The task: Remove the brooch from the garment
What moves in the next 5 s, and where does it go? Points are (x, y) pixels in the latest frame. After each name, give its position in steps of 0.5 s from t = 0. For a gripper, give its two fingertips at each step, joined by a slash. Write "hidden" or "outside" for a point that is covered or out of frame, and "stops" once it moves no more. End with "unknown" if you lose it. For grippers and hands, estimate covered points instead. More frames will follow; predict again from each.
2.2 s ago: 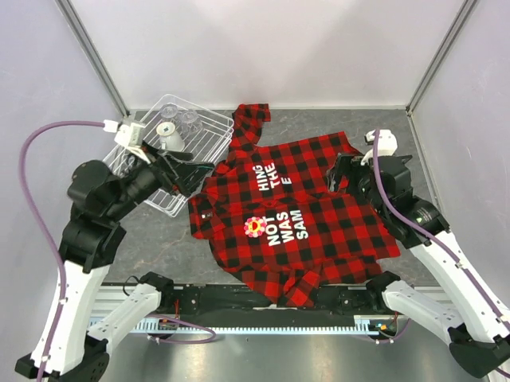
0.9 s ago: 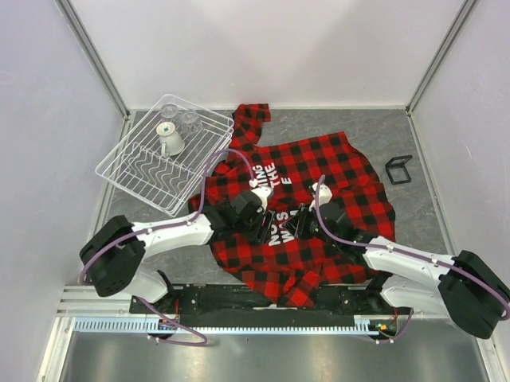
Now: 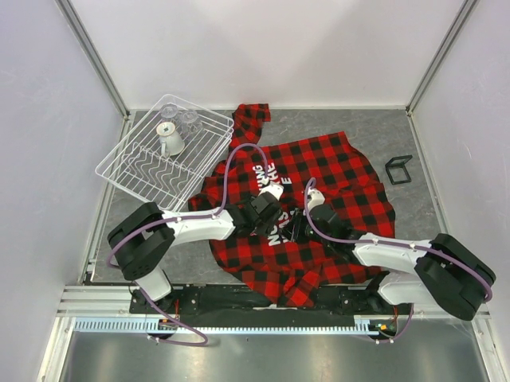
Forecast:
robot's left gripper: (256, 220)/(268, 226) (258, 221)/(260, 222) (257, 224)/(257, 224) (258, 224)/(258, 224) (256, 225)/(256, 225) (249, 223)/(249, 223) (251, 225)/(251, 225) (252, 225)/(252, 225) (245, 225)/(259, 227) (251, 224)/(267, 230) (253, 222)/(264, 226)
robot's right gripper: (280, 231)/(282, 231) (277, 234)/(279, 234) (267, 230)/(270, 229) (263, 227)/(265, 227) (263, 226)/(264, 226) (263, 228)/(264, 228) (259, 226)/(262, 227) (260, 225)/(263, 226) (269, 215)/(273, 215) (288, 222)/(293, 223) (289, 225)/(294, 226)

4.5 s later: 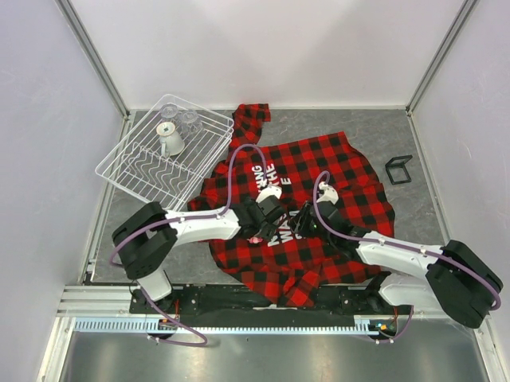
pink flower brooch: (255, 234) (253, 232) hidden hidden hidden (251, 235) (246, 233) (244, 233) (245, 233) stops
robot's left gripper: (251, 224)/(267, 230) (254, 223)/(263, 226) (255, 220)/(255, 220) (257, 217)/(257, 217) (256, 224)/(260, 225) (253, 224)/(260, 228) (253, 225)/(254, 225) (252, 224)/(252, 224) (251, 223)/(251, 223) (246, 217)/(263, 220) (227, 215)/(242, 216)
robot's right gripper: (289, 222)/(293, 223) (289, 225)/(294, 226) (272, 223)/(276, 224) (264, 226)/(267, 226) (264, 228)/(268, 228) (271, 223)/(274, 224) (271, 223)/(274, 223) (276, 227)/(280, 227) (279, 226)/(282, 227) (283, 227)/(288, 227) (246, 234)/(248, 233)

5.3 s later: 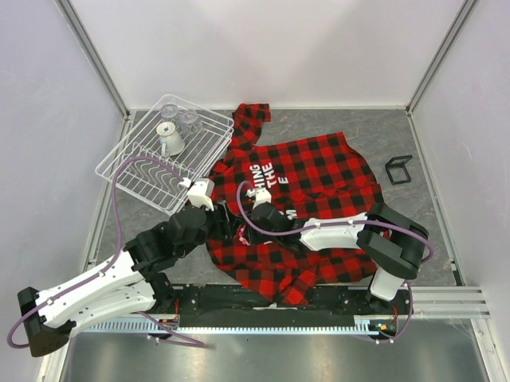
pink flower brooch: (245, 235) hidden hidden (256, 232) hidden hidden hidden hidden (254, 234) (267, 236) (273, 237)
robot's left gripper: (226, 217)/(241, 218) (218, 222)/(233, 223) (217, 223)/(229, 223) (233, 224)/(235, 223) (233, 242)/(234, 242) (233, 244)/(234, 244) (232, 245)/(233, 244) (233, 245)/(235, 245) (236, 243)/(240, 242) (240, 240)/(244, 239) (255, 234)/(259, 233)
robot's right gripper: (245, 233)/(247, 233) (245, 234)/(253, 230) (243, 237)/(254, 230) (257, 222)/(262, 220) (251, 229)/(257, 225) (245, 234)/(258, 227) (253, 232)/(259, 229) (257, 234)/(257, 234) (252, 233)/(252, 233) (270, 235)/(270, 235) (281, 236)/(281, 236)

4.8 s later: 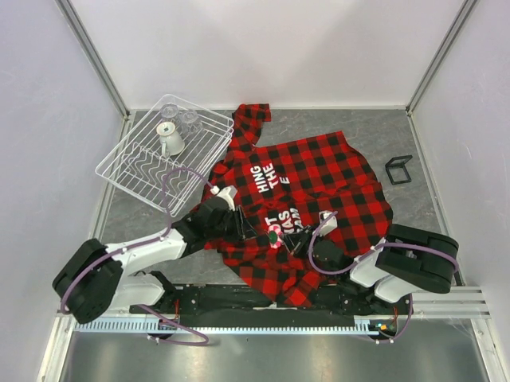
pink flower brooch: (274, 236) (271, 240) (264, 243) (265, 240) (265, 238) (262, 240) (259, 244) (262, 243) stops
robot's left gripper: (253, 235)/(256, 234) (256, 234)/(260, 233) (252, 236)/(260, 235) (246, 238)/(256, 238) (246, 243)/(253, 243) (247, 245)/(251, 245) stops
robot's right gripper: (281, 235)/(281, 235) (279, 240)/(279, 240) (271, 244)/(274, 243) (265, 240)/(279, 237) (266, 233)/(276, 231) (264, 236)/(266, 236) (260, 244)/(263, 242) (256, 240)/(265, 237) (257, 240)/(264, 238) (255, 237)/(262, 236) (257, 235)/(261, 235)

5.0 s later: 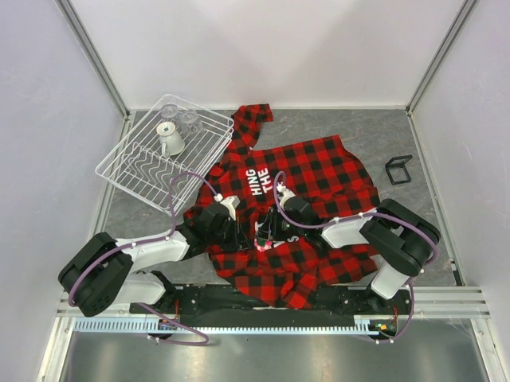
robot's left gripper: (250, 245)/(250, 245) (250, 245)/(250, 245) (251, 245)/(251, 245) (251, 244)/(251, 244) (251, 229)/(253, 229) (255, 235)/(255, 235) (257, 237)/(257, 237) (258, 238)/(258, 238) (259, 237)/(259, 237) (255, 239)/(257, 238) (251, 244)/(252, 244)
robot's right gripper: (257, 235)/(261, 235) (258, 234)/(258, 234) (260, 234)/(265, 234) (263, 233)/(265, 233) (265, 234)/(265, 234) (265, 233)/(265, 233) (265, 233)/(265, 233) (265, 233)/(265, 233) (263, 232)/(263, 232) (260, 234)/(262, 234) (260, 229)/(273, 226)

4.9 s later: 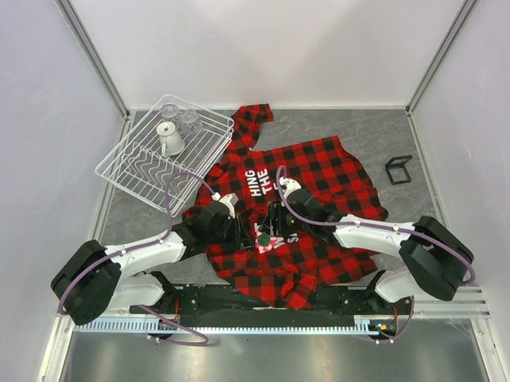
pink flower brooch: (265, 240) (265, 240) (265, 240) (261, 235) (259, 235) (258, 241) (259, 245) (260, 246) (259, 246) (255, 240) (254, 238)
robot's left gripper: (251, 243)/(252, 243) (251, 243)/(252, 243) (252, 243)/(253, 243) (248, 236)/(248, 236) (249, 233)/(250, 232) (248, 239)/(249, 239) (247, 237)/(247, 237) (236, 228)/(238, 227) (238, 238)/(239, 237) stops
robot's right gripper: (260, 229)/(272, 226) (263, 230)/(272, 226) (260, 234)/(264, 232) (261, 227)/(261, 227) (256, 228)/(256, 228) (251, 230)/(254, 228) (251, 238)/(262, 231) (245, 243)/(263, 234) (252, 242)/(260, 238) (252, 234)/(259, 232) (249, 234)/(257, 233)

